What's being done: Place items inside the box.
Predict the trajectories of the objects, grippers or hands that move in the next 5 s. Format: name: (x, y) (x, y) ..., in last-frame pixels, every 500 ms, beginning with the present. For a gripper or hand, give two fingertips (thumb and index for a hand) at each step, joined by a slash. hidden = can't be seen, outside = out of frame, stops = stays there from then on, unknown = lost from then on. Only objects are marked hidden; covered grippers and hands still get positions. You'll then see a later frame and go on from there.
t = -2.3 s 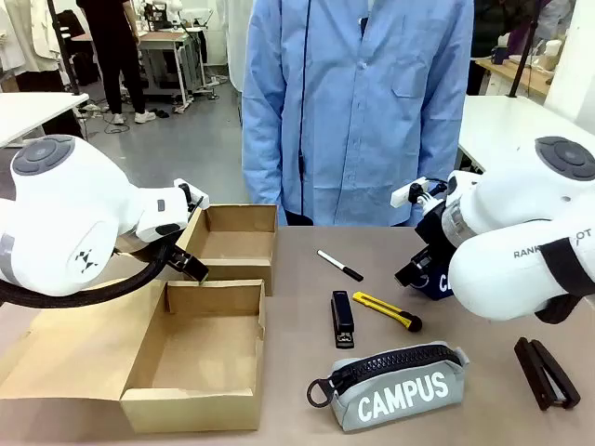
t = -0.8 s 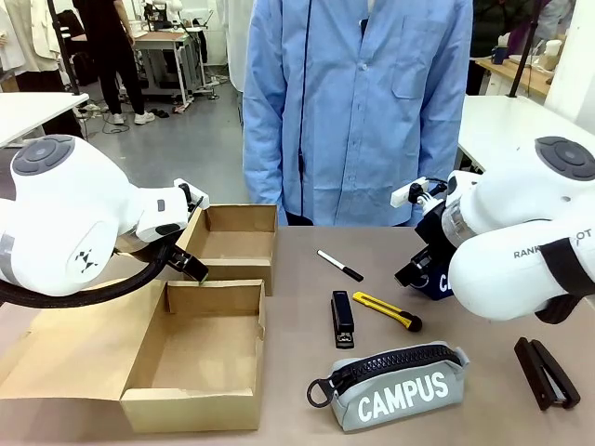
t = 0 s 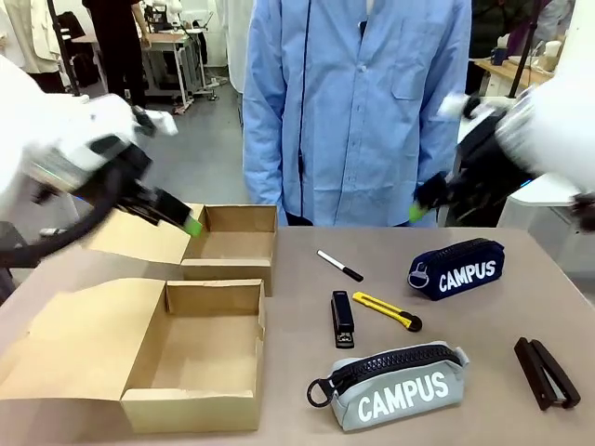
black and silver stapler: (547, 374) (547, 374) (547, 374) (547, 374) (547, 374) (542, 367) (530, 351) (463, 282) (330, 183) (239, 216) (232, 235)
hand on the left: outside outside outside outside outside outside outside outside (341, 174)/(332, 203) (254, 217)/(241, 228) (253, 209)/(240, 218)
hand on the right: outside outside outside outside (436, 232)/(437, 246) (483, 253)/(483, 275) (500, 299)/(517, 327) (456, 266)/(473, 294) (337, 163)/(332, 189) (373, 195)/(370, 205) outside
robot's left gripper: (192, 231)/(159, 221) (6, 164)/outside outside outside stops
robot's right gripper: (461, 209)/(420, 206) outside outside outside outside outside outside outside outside (489, 273)/(461, 249) (450, 295)/(412, 284)

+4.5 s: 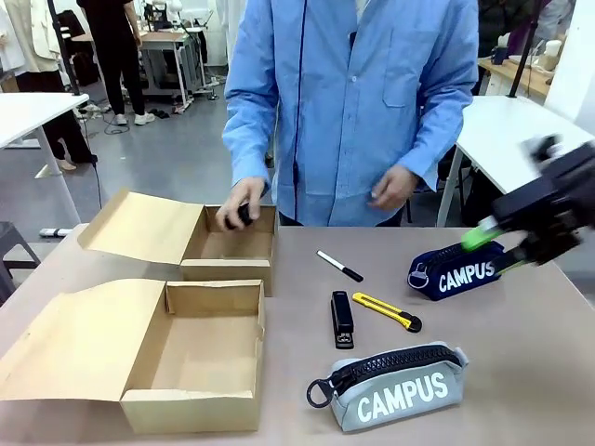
black and silver stapler: (239, 216) (232, 235) (228, 246) stops
black stapler: (342, 319) (342, 319) (342, 319) (342, 319) (343, 319) (346, 317) (353, 296) (359, 276) (340, 350) (338, 340) (293, 342)
hand on the left: (254, 217)/(241, 228) (253, 209)/(240, 218) (256, 209)/(244, 216) outside outside outside outside (316, 207)/(313, 221) outside outside outside
robot's right gripper: (489, 273)/(461, 249) (450, 295)/(412, 284) (394, 304)/(349, 307) (378, 316)/(334, 321) (363, 326)/(334, 329) (355, 328)/(341, 330) (357, 323)/(341, 325) (365, 280)/(346, 281) (352, 344)/(328, 347) (347, 337)/(323, 339) (307, 343)/(283, 344)

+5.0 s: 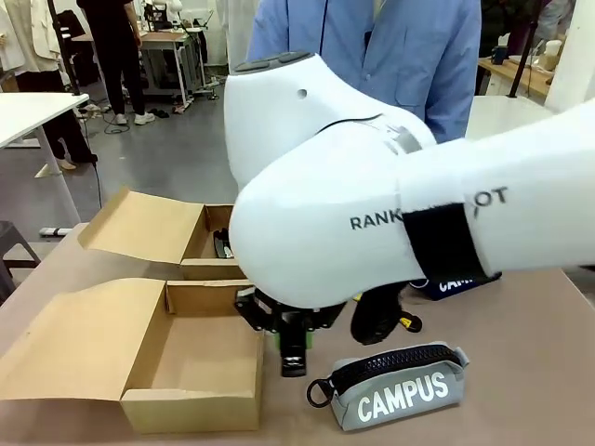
black stapler: (293, 342) (224, 343) (232, 339) (239, 355) stops
navy CAMPUS pencil case: (457, 269) (457, 269) (457, 269) (457, 269) (457, 269) (457, 269) (457, 269) (457, 269) (439, 253) (407, 227) (376, 201)
robot's right gripper: (307, 343)/(283, 344) (239, 344)/(216, 344) (246, 341)/(226, 342) (250, 343)/(214, 343) (256, 334)/(203, 336) (296, 319)/(230, 330) (328, 328)/(259, 341) (397, 263)/(330, 243) outside outside outside

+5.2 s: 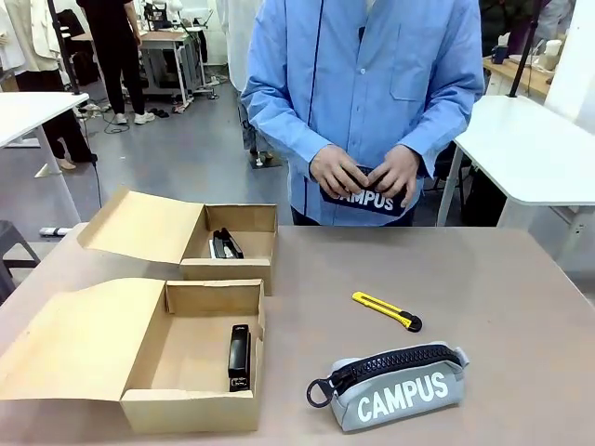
navy CAMPUS pencil case: (363, 190) (283, 195) (251, 234) (253, 236) stops
yellow utility knife: (388, 311) (388, 311) (388, 311) (388, 311) (388, 311) (388, 311) (388, 311) (388, 311) (388, 311) (388, 311) (350, 298)
hand on the left: (356, 173)/(368, 185) (276, 170)/(264, 172) (253, 222)/(243, 225) (271, 223)/(253, 231) outside outside outside outside (375, 253)/(370, 269) (393, 294)/(403, 310) (365, 284)/(369, 299)
hand on the right: (367, 181)/(376, 191) (377, 180)/(374, 193) (406, 233)/(413, 243) outside outside outside outside outside outside (417, 233)/(423, 243) outside
robot's right gripper: outside outside outside outside (537, 328)/(507, 314) (475, 347)/(458, 368) (410, 322)/(399, 357) (413, 341)/(410, 377) (419, 346)/(416, 381) outside outside

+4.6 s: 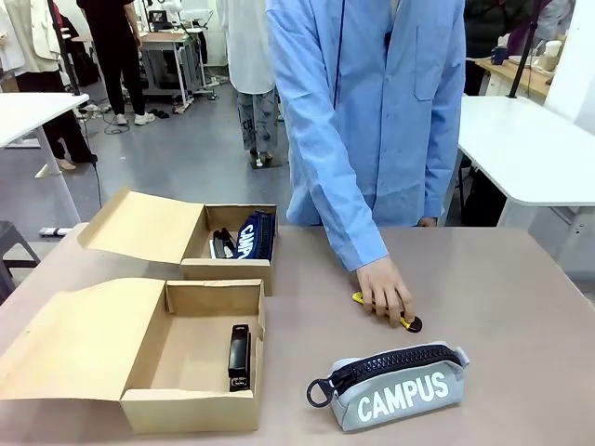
yellow utility knife: (388, 311) (341, 295) (294, 279) (247, 263) (209, 250) stops
gray CAMPUS pencil case: (396, 386) (396, 386) (396, 386) (396, 386) (396, 386) (396, 386) (396, 386) (396, 387) (396, 387) (403, 397) (409, 386)
hand on the left: (398, 305)/(411, 321) (356, 279)/(358, 293) (315, 253)/(306, 266) (273, 227)/(253, 239) (255, 203)/(234, 214) (317, 189)/(324, 199) outside outside outside outside outside
hand on the right: (417, 233)/(423, 243) outside outside outside outside outside outside outside outside outside (363, 217)/(368, 225)
robot's right gripper: outside outside outside outside (593, 352)/outside (462, 333)/(477, 371) (400, 336)/(411, 375) (402, 361)/(419, 400) (404, 374)/(416, 403) (410, 383)/(418, 402) (416, 383)/(417, 387)

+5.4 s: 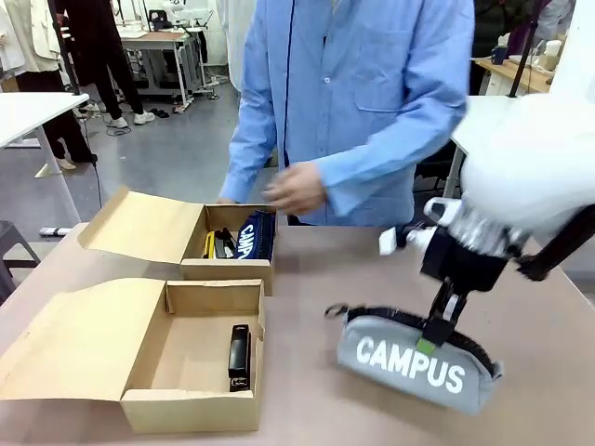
gray CAMPUS pencil case: (416, 358) (452, 313) (450, 303) (437, 298) (450, 314) (464, 329) (403, 327) (324, 320) (257, 315) (234, 320) (216, 323)
cardboard box with hinged lid: (186, 240) (201, 235) (226, 232) (229, 241) (229, 243) stops
hand on the left: (229, 210)/(215, 214) (194, 171)/(191, 184) (219, 157)/(217, 177) (271, 186)/(250, 192) (271, 190)/(258, 201) (271, 195)/(266, 211) outside outside outside outside outside
hand on the right: (267, 187)/(262, 196) (178, 201)/(156, 235) (216, 198)/(196, 233) (259, 222)/(255, 248) (262, 233)/(265, 249) (265, 244)/(274, 251) outside outside outside outside outside
robot's right gripper: (425, 348)/(424, 351) (478, 294)/(473, 294) (465, 297)/(460, 297) (436, 291)/(430, 289) (489, 310)/(482, 308) (472, 323)/(465, 322) (447, 313)/(440, 312) (401, 302)/(394, 301) (248, 308)/(242, 307) (241, 310)/(234, 309) (221, 313)/(215, 312)

